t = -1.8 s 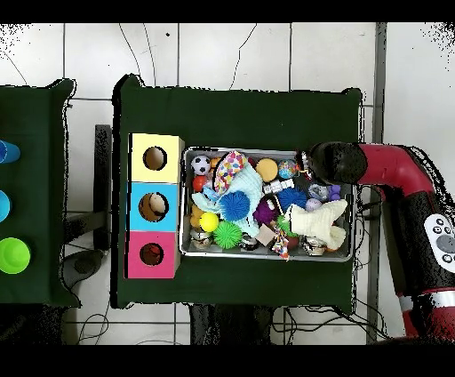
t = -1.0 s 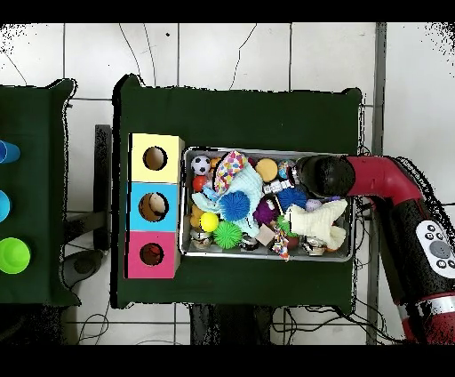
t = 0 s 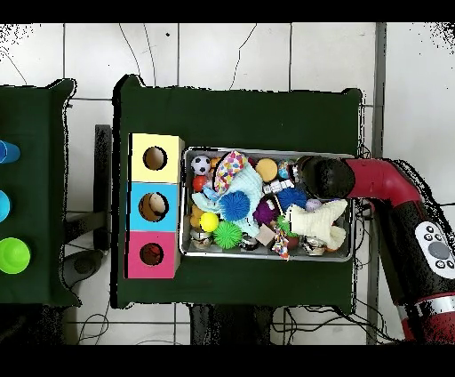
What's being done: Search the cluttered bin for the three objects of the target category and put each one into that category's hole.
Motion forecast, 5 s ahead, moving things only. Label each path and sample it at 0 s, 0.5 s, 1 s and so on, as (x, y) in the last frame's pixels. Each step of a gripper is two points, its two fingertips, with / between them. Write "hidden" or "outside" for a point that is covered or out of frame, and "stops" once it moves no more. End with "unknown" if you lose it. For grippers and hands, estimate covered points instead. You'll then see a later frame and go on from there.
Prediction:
pink bucket: hidden hidden hidden hidden hidden (1, 112) (2, 100) (3, 96) (7, 96) (11, 98) (11, 98)
gripper: (293, 167)/(306, 163) (293, 167)/(306, 163) (294, 167)/(307, 163) (298, 168)/(311, 163) (307, 169)/(320, 165) (305, 170)/(316, 168) (312, 169)/(312, 169) (312, 169)/(312, 169) (311, 171)/(311, 171) (311, 174)/(311, 174) (310, 177)/(310, 177)

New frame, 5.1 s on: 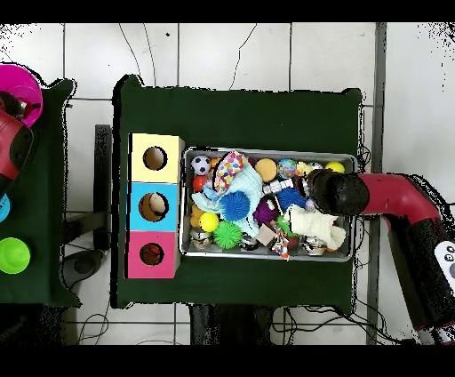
yellow plush duck: (305, 169) (300, 175) hidden (259, 196) hidden hidden hidden hidden hidden hidden hidden
globe ball: (287, 169) (284, 170) (281, 174) (273, 169) (261, 164) stops
pink bucket: (11, 98) (11, 98) (11, 98) (18, 101) (31, 104) (30, 104) (29, 104) (21, 102) stops
gripper: (309, 178)/(309, 178) (300, 186)/(300, 186) (286, 195)/(286, 195) (270, 203)/(270, 203) (258, 204)/(258, 204) (246, 206)/(246, 206) (230, 202)/(230, 202) (214, 208)/(214, 208) (199, 211)/(199, 211) (177, 214)/(177, 214) (160, 225)/(160, 225)

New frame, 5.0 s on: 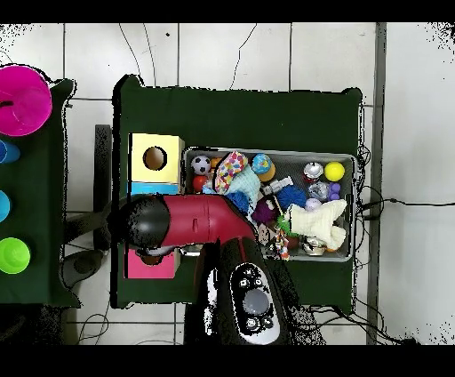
yellow plush duck: hidden hidden hidden hidden hidden (144, 240) (153, 250) (159, 263) (156, 267) (151, 272) (145, 281)
pink bucket: (18, 101) (17, 101) (16, 100) (13, 99) (8, 96) (5, 95) (5, 95) (3, 95) (1, 97) (1, 105) (1, 107)
gripper: (159, 228)/(159, 228) (160, 228)/(160, 228) (157, 235)/(157, 235) (152, 238)/(152, 238) (147, 238)/(147, 238) (149, 243)/(149, 243) (158, 263)/(158, 263) (164, 277)/(164, 277) (160, 279)/(160, 279) (153, 286)/(153, 286) (150, 292)/(150, 292)

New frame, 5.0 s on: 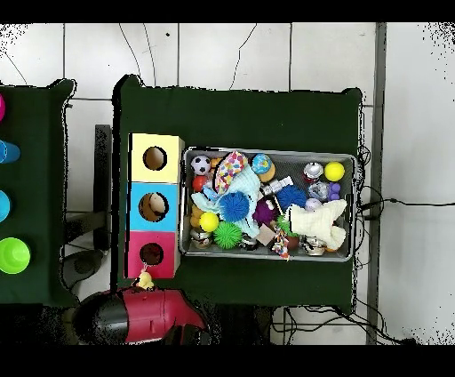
yellow plush duck: (145, 281) (146, 279) (146, 277) (143, 274) (140, 267) (139, 255) (143, 246) (146, 241) (148, 243) (148, 243) (150, 255)
pink bucket: (1, 107) (1, 120) (1, 120) (1, 120) (1, 120) (1, 118) (2, 109) (2, 102) (2, 97) (1, 99) hidden
blue cup: (6, 152) (6, 155) (6, 155) (6, 155) (6, 155) (7, 151) (8, 142) (10, 132) (11, 124) (2, 133) hidden
gripper: (150, 293)/(150, 293) (150, 290)/(150, 290) (148, 289)/(152, 288) (141, 287)/(156, 283) (138, 275)/(153, 272) (135, 261)/(150, 258) (138, 251)/(153, 250) (146, 247)/(161, 246) (146, 246)/(161, 246) (146, 245)/(161, 247) (137, 265)/(152, 265)

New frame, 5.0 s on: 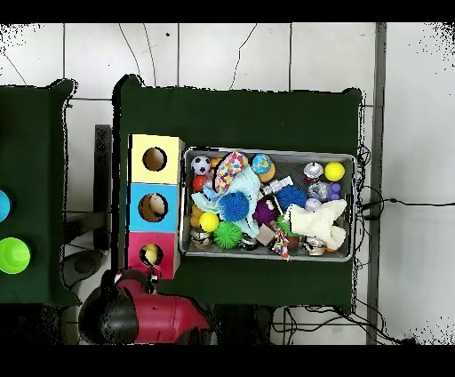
gripper: (137, 265)/(152, 265) (124, 316)/(141, 315) (133, 307)/(150, 307) (173, 262)/(188, 264) (172, 261)/(187, 264) (173, 260)/(187, 263) (172, 260)/(187, 262) (172, 260)/(187, 262) (172, 261)/(186, 263) (170, 262)/(185, 264) (154, 263)/(169, 265)

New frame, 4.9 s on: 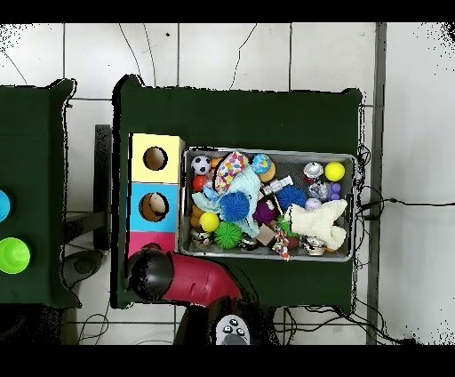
pink bucket: hidden hidden hidden hidden hidden (9, 154) (3, 141) stops
blue cup: hidden hidden hidden hidden hidden (4, 193) hidden (0, 185) (0, 185) (0, 185) (2, 180)
gripper: (157, 262)/(172, 264) (146, 264)/(161, 266) (146, 250)/(161, 252) (146, 244)/(161, 246) (150, 245)/(164, 247) (157, 240)/(172, 243) stops

